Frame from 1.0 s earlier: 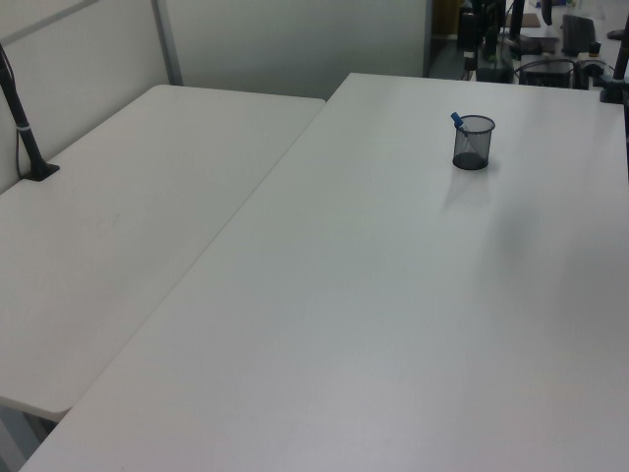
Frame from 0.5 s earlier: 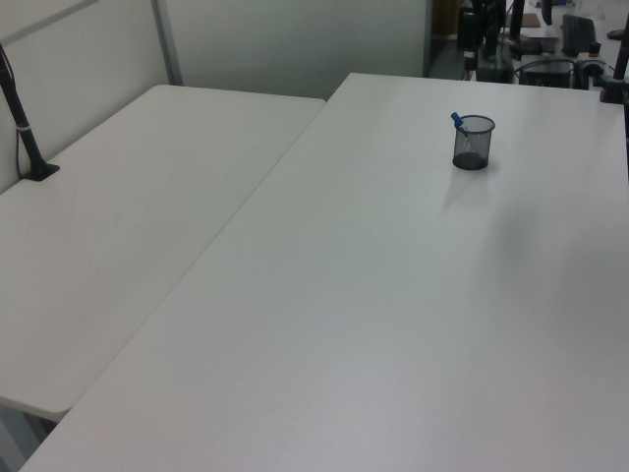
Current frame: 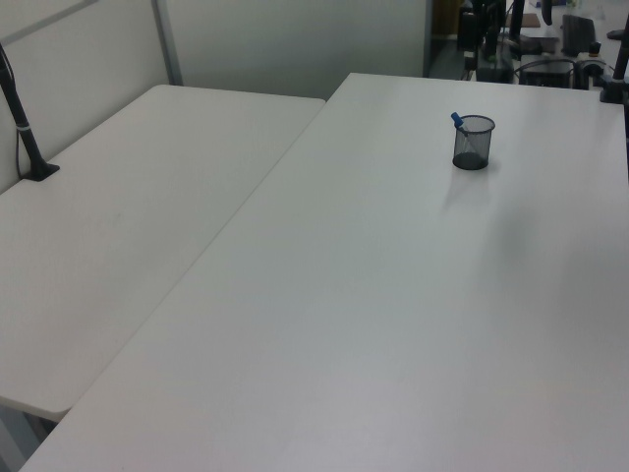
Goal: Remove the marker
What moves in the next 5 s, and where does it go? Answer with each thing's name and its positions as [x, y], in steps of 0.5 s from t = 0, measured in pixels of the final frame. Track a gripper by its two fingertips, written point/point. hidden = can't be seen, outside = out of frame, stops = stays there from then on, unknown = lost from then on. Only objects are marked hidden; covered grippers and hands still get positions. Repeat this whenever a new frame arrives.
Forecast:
blue and white marker: [468, 139] [468, 139] [468, 139] [468, 139] [468, 139] [468, 139] [466, 128] [464, 90] [453, 92] [426, 163] [416, 189]
gripper: [490, 54]/[471, 69] [490, 54]/[471, 69] [483, 64]/[464, 80] [465, 86]/[447, 104] [460, 101]/[450, 120] [458, 111]/[454, 120] [457, 117]/[455, 121] [452, 58]/[450, 62] [460, 75]/[459, 79] [454, 172]/[452, 177] [453, 181]/[451, 186]

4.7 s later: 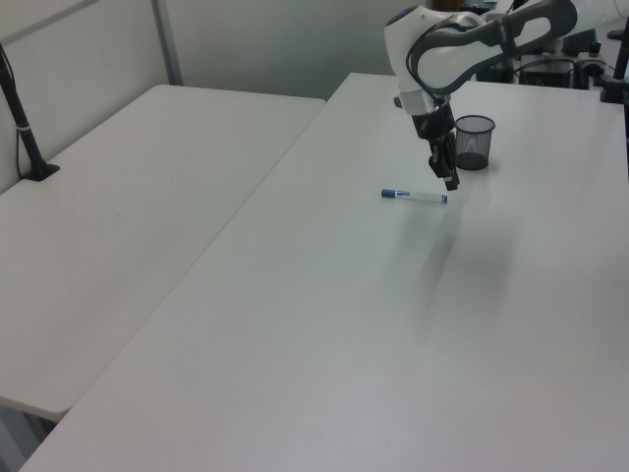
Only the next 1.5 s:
blue and white marker: [414, 196] [419, 183] [421, 173] [420, 179]
gripper: [455, 185]/[454, 190] [451, 179]/[449, 184] [448, 116]/[442, 129] [483, 67]/[471, 86]

